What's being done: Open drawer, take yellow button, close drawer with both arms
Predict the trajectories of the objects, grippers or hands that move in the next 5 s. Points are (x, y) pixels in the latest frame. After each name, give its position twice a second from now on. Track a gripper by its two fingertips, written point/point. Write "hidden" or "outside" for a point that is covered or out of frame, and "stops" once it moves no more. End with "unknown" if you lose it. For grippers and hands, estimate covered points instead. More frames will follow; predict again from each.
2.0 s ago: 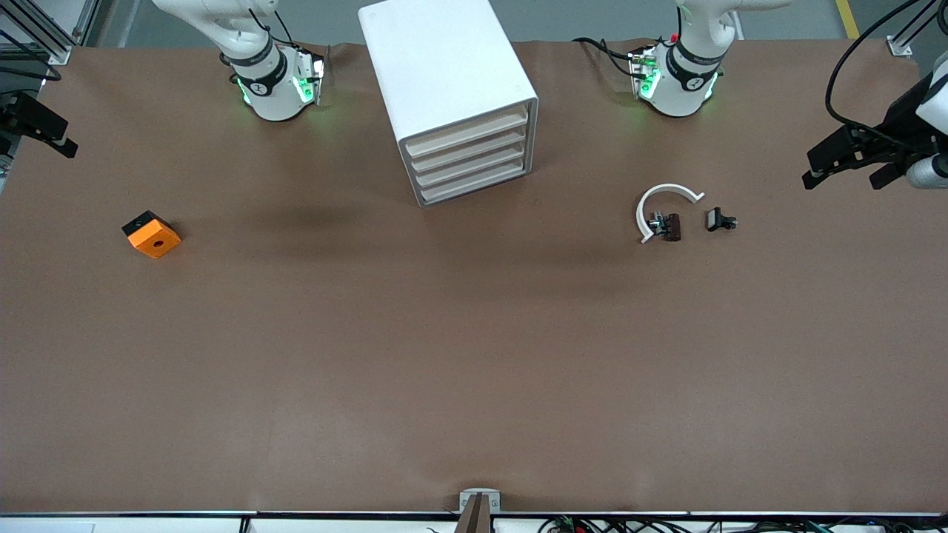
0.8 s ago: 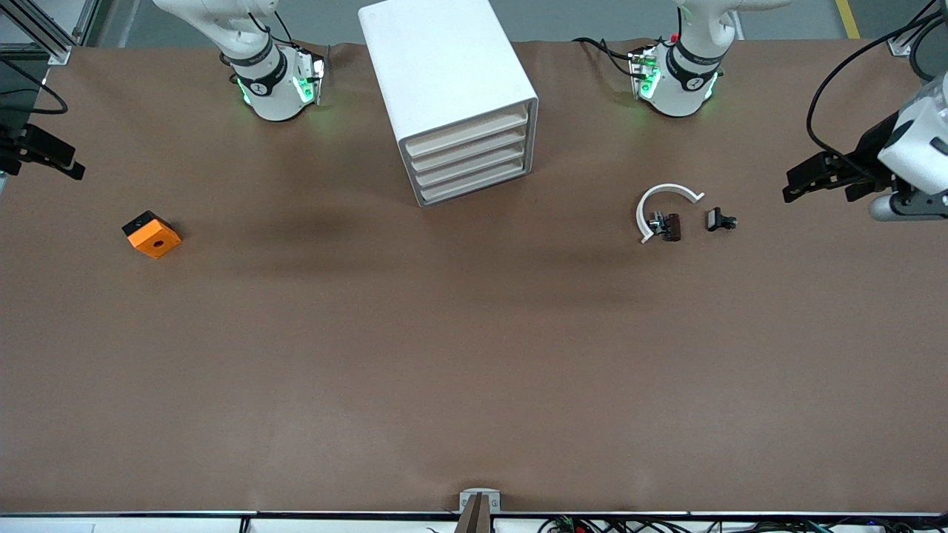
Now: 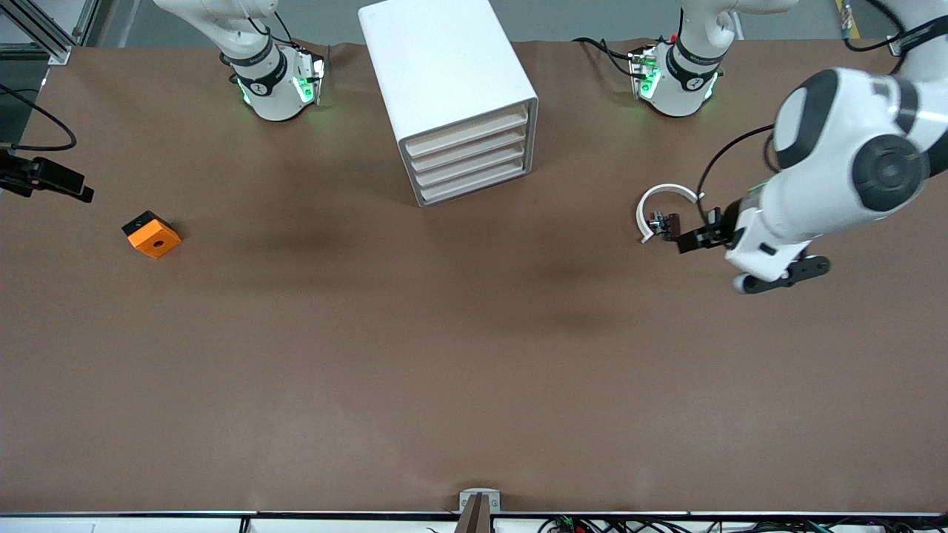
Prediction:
robot's left gripper: (685, 245)/(733, 232) (609, 249)/(648, 223) (557, 233)/(583, 197) (538, 215)/(558, 176) (542, 207)/(557, 168) (538, 189)/(548, 151) (532, 173)/(539, 138) (523, 163)/(528, 133) (519, 144)/(523, 116) (520, 131)/(522, 115) (515, 122)/(516, 108)
robot's right gripper: (34, 192)/(90, 197) (29, 191)/(85, 197) (28, 192)/(86, 197) (45, 191)/(100, 201) (64, 200)/(115, 214) (82, 197)/(133, 212) (99, 195)/(148, 214) (161, 185)/(206, 213) (173, 183)/(216, 214) (200, 180)/(240, 214) (275, 173)/(311, 209)

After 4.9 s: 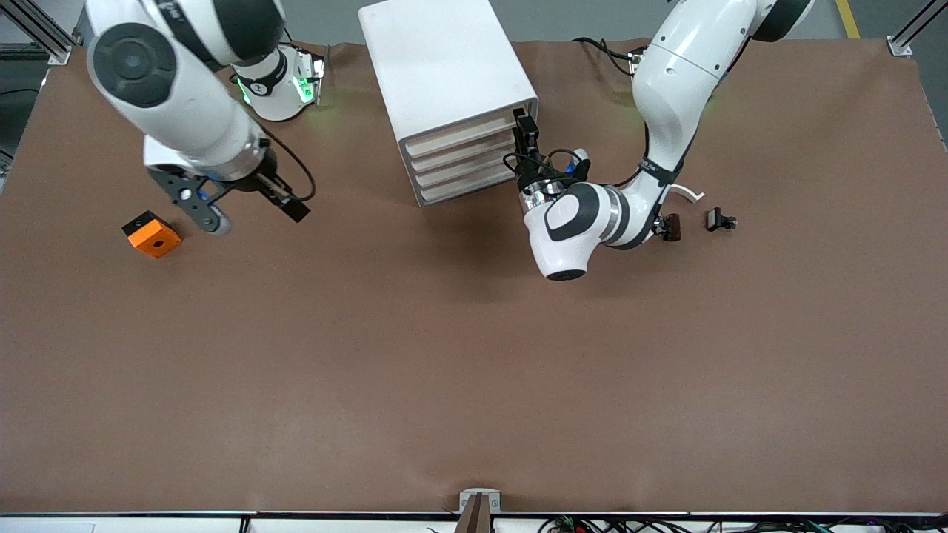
white cabinet drawer: (452, 84) (452, 84) (452, 84) (462, 112) (470, 134) (478, 150) (482, 161) stops
yellow push button with black body: hidden hidden hidden (501, 120) (506, 129) (516, 146) (519, 156) stops
robot's left gripper: (516, 124)/(517, 109) (515, 116)/(515, 112) (514, 117)/(515, 112) (522, 135)/(522, 130) (533, 154)/(533, 149) (544, 170)/(544, 165) (550, 182)/(551, 177) (554, 193)/(557, 177) (556, 202)/(561, 175) (559, 206)/(565, 177) (570, 204)/(580, 169)
robot's right gripper: (260, 175)/(297, 211) (302, 174)/(336, 211) (329, 163)/(361, 202) (363, 157)/(391, 197) (389, 149)/(415, 190) (435, 131)/(455, 173) (467, 130)/(482, 171) (498, 136)/(514, 175) (505, 141)/(522, 178) (504, 145)/(524, 180) (506, 150)/(522, 179)

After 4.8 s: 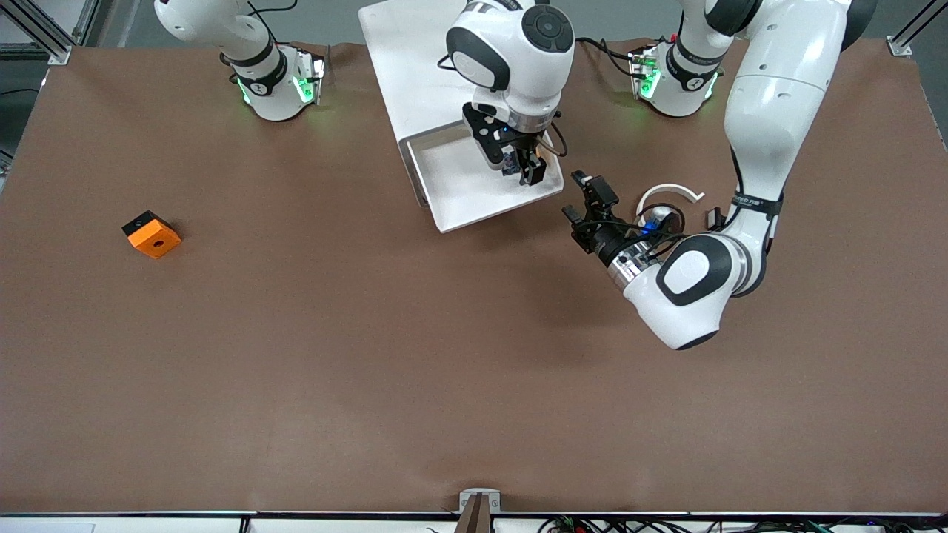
yellow push button with black body: (520, 160) (518, 163) (507, 170) (439, 183) (323, 203) (209, 233) (166, 255) (157, 270) (162, 279) stops
robot's left gripper: (565, 205)/(573, 173) (582, 205)/(600, 166) (617, 218)/(648, 182) (643, 249)/(681, 221) (660, 275)/(701, 257) (652, 289)/(693, 275) (615, 289)/(656, 272) (571, 276)/(613, 257) (533, 264)/(574, 246) (509, 249)/(549, 232) (487, 232)/(526, 215)
robot's right gripper: (504, 146)/(524, 181) (509, 158)/(519, 174) (500, 169)/(510, 184) (425, 176)/(440, 191) (307, 199)/(326, 211) (193, 235)/(215, 243) (159, 267)/(179, 272) (147, 278)/(165, 281) (150, 289)/(168, 291) stops

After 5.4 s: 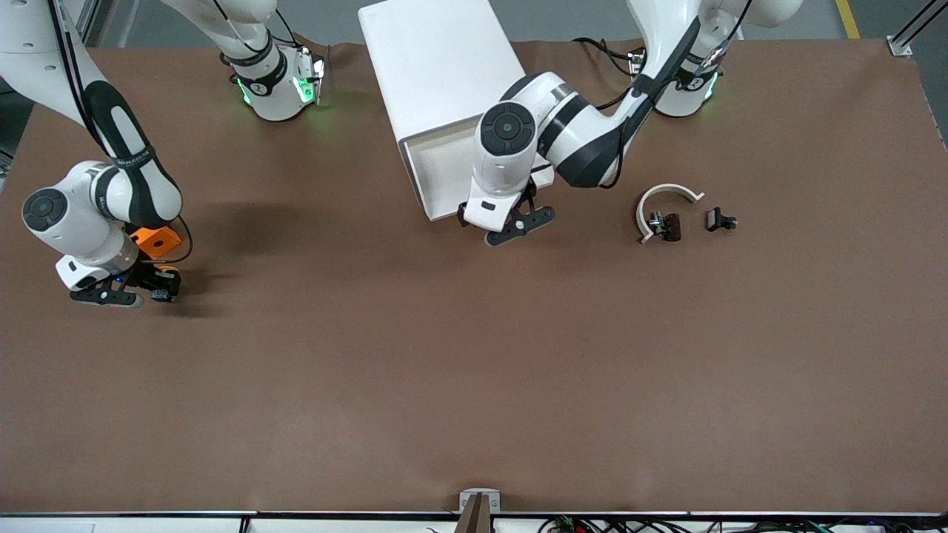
white cabinet drawer: (477, 152) (471, 139) (465, 122) (458, 103) (453, 88) stops
robot's left gripper: (475, 221)/(514, 204) (464, 210)/(503, 193) (455, 196)/(493, 179) (446, 178)/(484, 162) (439, 165)/(477, 149) (436, 161)/(474, 146) (439, 166)/(476, 150) (464, 209)/(503, 191) (541, 233)/(586, 215) (681, 206)/(734, 195) (765, 180)/(822, 174)
robot's right gripper: (155, 290)/(172, 291) (159, 296)/(176, 298) (156, 298)/(178, 299) (147, 297)/(185, 300) (121, 294)/(159, 299) (56, 276)/(106, 277) (44, 248)/(100, 252) (25, 239)/(83, 246) (23, 231)/(83, 236) (1, 181)/(64, 186) (5, 169)/(68, 173)

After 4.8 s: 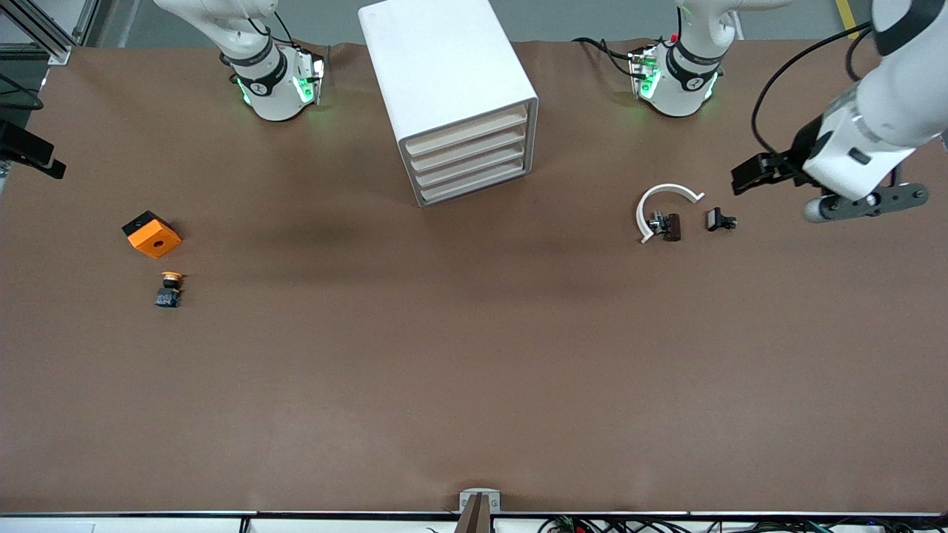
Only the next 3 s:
robot's left gripper: (735, 190)/(791, 182) (790, 173)/(848, 169) (795, 158)/(854, 156) (795, 158)/(854, 156) (799, 159)/(858, 157) (804, 157)/(863, 155) (806, 158)/(866, 155)
robot's right gripper: outside/(62, 173) (8, 168)/(69, 172) outside/(47, 147) outside/(51, 148) stops

